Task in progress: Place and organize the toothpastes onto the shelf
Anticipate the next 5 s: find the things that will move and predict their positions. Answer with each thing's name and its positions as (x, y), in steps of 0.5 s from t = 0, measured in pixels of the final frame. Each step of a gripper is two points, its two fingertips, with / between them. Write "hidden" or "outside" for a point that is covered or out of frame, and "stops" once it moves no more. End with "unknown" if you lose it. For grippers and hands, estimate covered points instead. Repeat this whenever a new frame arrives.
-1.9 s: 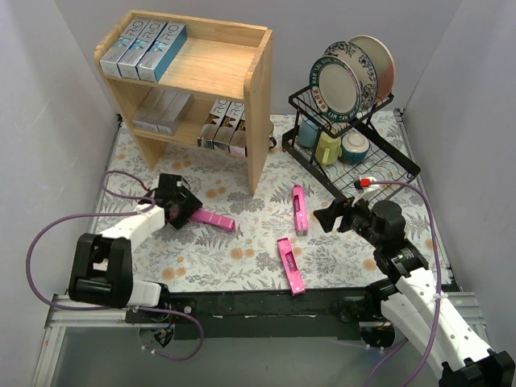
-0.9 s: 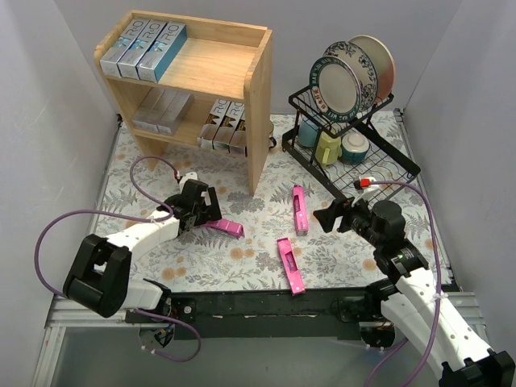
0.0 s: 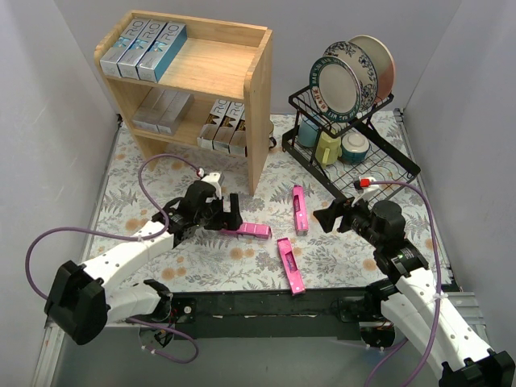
pink toothpaste box: (247, 230) (247, 230) (247, 230) (255, 227) (257, 221) (260, 211) (259, 173) (253, 110) (247, 88) (241, 78) (237, 74)
robot's left gripper: (215, 219)/(241, 221) (206, 218)/(225, 239) (217, 213)/(231, 236) (228, 227)/(238, 239) (239, 236)/(246, 239) (246, 235)/(251, 236) (252, 213)/(256, 213) (252, 145)/(257, 143) (229, 93)/(233, 87) (234, 99)/(239, 91) (231, 100)/(237, 88)
robot's right gripper: (314, 211)/(334, 204) (313, 212)/(332, 205) (311, 214)/(329, 207) (311, 215)/(329, 208) (311, 214)/(329, 207) (305, 217)/(320, 210) (299, 216)/(312, 209) (304, 213)/(319, 205) (306, 214)/(322, 206) stops

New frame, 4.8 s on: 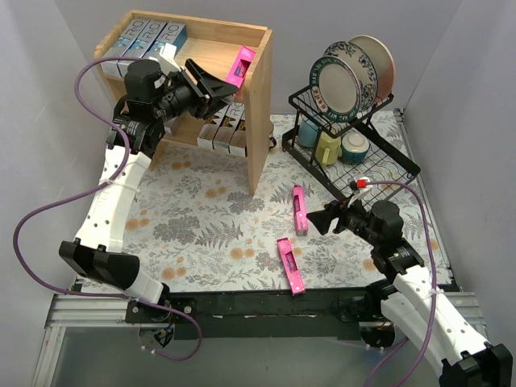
pink toothpaste box: (238, 73) (236, 75) (234, 76) (233, 76) (234, 75) (240, 71) (242, 68) stops
robot's left gripper: (232, 98)/(237, 88) (226, 103)/(235, 88) (205, 89)/(223, 79) (203, 86)/(223, 91) (219, 85)/(232, 91) (225, 80)/(235, 83) (229, 76)/(239, 78) (234, 74)/(245, 76) (235, 68)/(249, 72) (235, 72)/(250, 75) (232, 70)/(254, 73)

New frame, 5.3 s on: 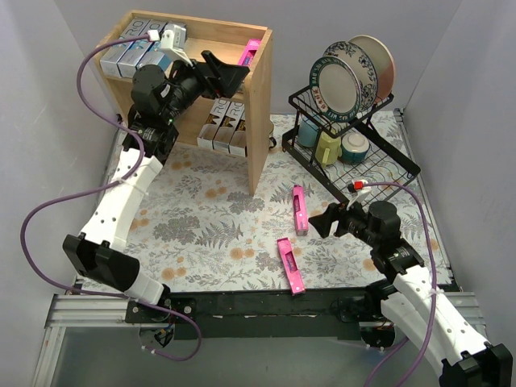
pink toothpaste box: (291, 265) (291, 265) (291, 265) (291, 265) (292, 265) (291, 261) (285, 246) (297, 217) (300, 207) stops
robot's left gripper: (224, 66)/(249, 68) (187, 93)/(216, 96) (197, 184)/(221, 187) (189, 199)/(214, 201) (186, 198)/(212, 200) (188, 200)/(214, 201) (220, 212)/(243, 217) (269, 226)/(298, 238) (292, 229)/(322, 242) (286, 224)/(312, 233) (289, 221)/(303, 224)
robot's right gripper: (309, 218)/(327, 210) (311, 217)/(329, 211) (302, 222)/(319, 217) (283, 249)/(301, 241) (279, 256)/(298, 248) (284, 256)/(297, 250) (273, 235)/(284, 232) (289, 203)/(300, 201) (292, 197)/(303, 196) (289, 195)/(299, 195) (289, 199)/(300, 200)

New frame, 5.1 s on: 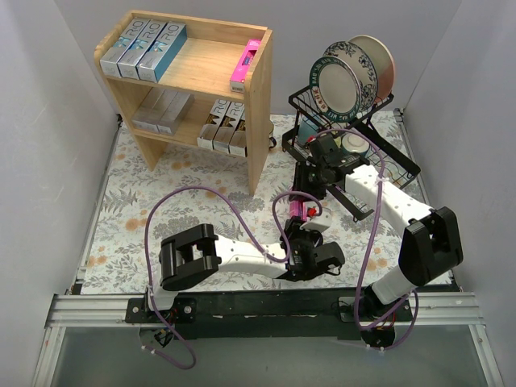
pink toothpaste box: (298, 205) (299, 205) (301, 205) (287, 161) (250, 86) (208, 53) (212, 59) (216, 62) (221, 60) (229, 61) (231, 61)
robot's left gripper: (289, 221)/(301, 223) (290, 224)/(301, 227) (293, 222)/(306, 226) (285, 167)/(300, 171) (246, 99)/(262, 101) (194, 70)/(209, 69) (209, 68)/(226, 66) (198, 67)/(219, 61) (211, 62)/(224, 57) (224, 62)/(234, 58) (223, 62)/(242, 54)
robot's right gripper: (290, 199)/(300, 200) (288, 193)/(307, 198) (330, 152)/(354, 158) (360, 163)/(389, 170) (357, 173)/(385, 177) (346, 179)/(373, 179) (345, 183)/(373, 182) stops

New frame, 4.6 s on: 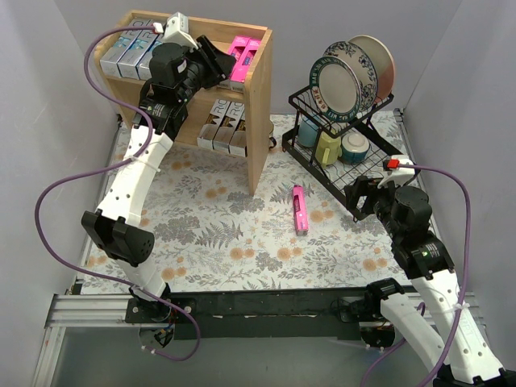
robot's left gripper: (226, 63)/(235, 59) (220, 62)/(242, 53) (172, 76)/(204, 68) (158, 171)/(189, 167) (168, 198)/(197, 194) (169, 198)/(197, 194) (184, 201)/(211, 199) (238, 208)/(264, 215) (268, 210)/(298, 225) (278, 211)/(308, 224) (285, 211)/(305, 219)
robot's right gripper: (345, 186)/(372, 184) (345, 186)/(371, 184) (329, 189)/(356, 186) (305, 192)/(328, 193) (286, 193)/(310, 191) (288, 204)/(307, 201) (288, 207)/(297, 206) (289, 194)/(297, 197) (301, 188)/(305, 194) stops

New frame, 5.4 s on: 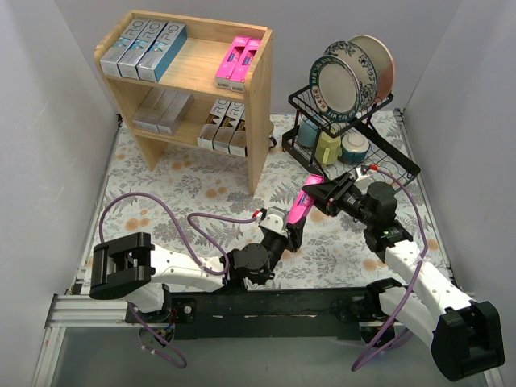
pink toothpaste box: (303, 201) (296, 200) (278, 190) (253, 130) (221, 63) (205, 54) (212, 61) (213, 61) (215, 59) stops
robot's left gripper: (294, 212)/(305, 217) (290, 211)/(301, 216) (263, 209)/(274, 212) (250, 157)/(264, 160) (211, 71)/(227, 72) (195, 63)/(207, 63) (196, 64)/(217, 64) (194, 61)/(212, 56) (204, 56)/(212, 52) (210, 53)/(218, 50) (205, 53)/(222, 49)
robot's right gripper: (304, 187)/(305, 193) (303, 183)/(305, 198) (303, 184)/(309, 195) (313, 189)/(331, 193) (315, 196)/(335, 197) (317, 197)/(338, 197) stops

